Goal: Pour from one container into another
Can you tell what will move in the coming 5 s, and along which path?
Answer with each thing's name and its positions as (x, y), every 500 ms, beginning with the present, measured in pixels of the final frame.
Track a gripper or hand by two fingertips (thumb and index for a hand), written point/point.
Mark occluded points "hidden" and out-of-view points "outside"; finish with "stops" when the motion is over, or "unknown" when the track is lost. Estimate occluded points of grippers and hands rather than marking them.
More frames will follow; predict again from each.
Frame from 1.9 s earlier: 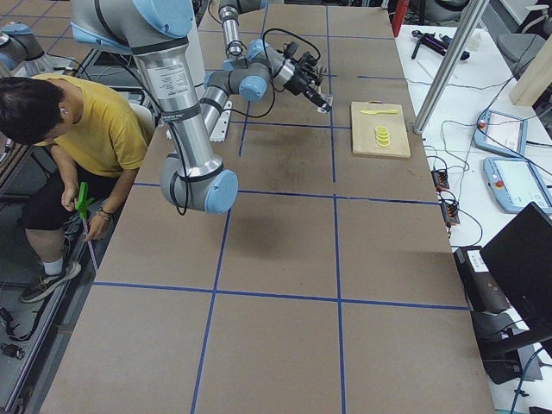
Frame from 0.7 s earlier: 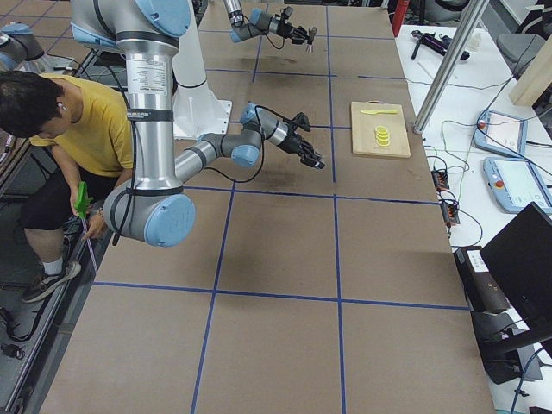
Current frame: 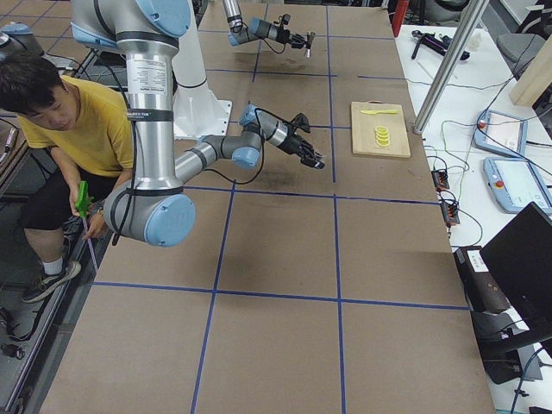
clear glass cup: (317, 160) (317, 160) (317, 160) (317, 159) (317, 157) (317, 155) (317, 154) (315, 161) (314, 168) (313, 176) (304, 183)
metal jigger: (309, 45) (307, 48) (305, 51) (303, 53) stops
hand on the left: (78, 204)/(77, 215) (83, 201)/(80, 211) (88, 197)/(83, 208) (91, 195)/(85, 206) (91, 196)/(85, 206) stops
robot's left gripper: (310, 50)/(310, 52) (307, 56)/(307, 57) (306, 57)/(305, 59) (305, 58)/(305, 60) (304, 59)/(304, 61) (304, 59)/(303, 62) (303, 56)/(300, 63) (299, 57)/(295, 65) (289, 52)/(283, 60) (290, 40)/(282, 49) (300, 23)/(291, 33)
robot's right gripper: (322, 160)/(324, 167) (322, 159)/(324, 167) (322, 159)/(324, 166) (321, 158)/(324, 165) (322, 156)/(324, 163) (322, 154)/(324, 162) (322, 153)/(325, 161) (322, 154)/(324, 162) (321, 159)/(323, 166) (318, 174)/(319, 182) (309, 183)/(310, 192)

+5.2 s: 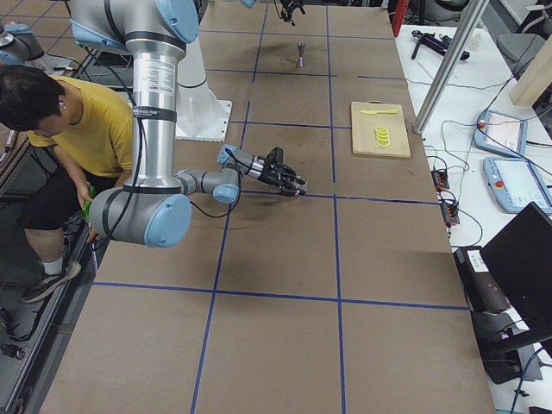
green-handled reacher tool: (91, 227) (85, 246) (79, 265) (78, 271) (80, 269) (83, 264) (86, 258) (88, 253) stops
hand on the left: (91, 200)/(85, 210) (86, 220)/(79, 227) (81, 239)/(73, 244) outside outside outside outside outside outside outside outside
robot's left gripper: (303, 20)/(294, 31) (304, 20)/(295, 30) (305, 20)/(295, 30) (304, 19)/(295, 30) (303, 16)/(294, 25) (314, 9)/(308, 16) outside outside outside/(311, 4) stops
robot's right gripper: (305, 185)/(306, 194) (302, 190)/(301, 199) (294, 189)/(293, 206) (281, 183)/(281, 201) (267, 188)/(268, 207) (282, 213)/(285, 234) (314, 230)/(319, 255) (330, 218)/(336, 245) (326, 219)/(331, 247) (324, 221)/(328, 249) (320, 223)/(324, 250)

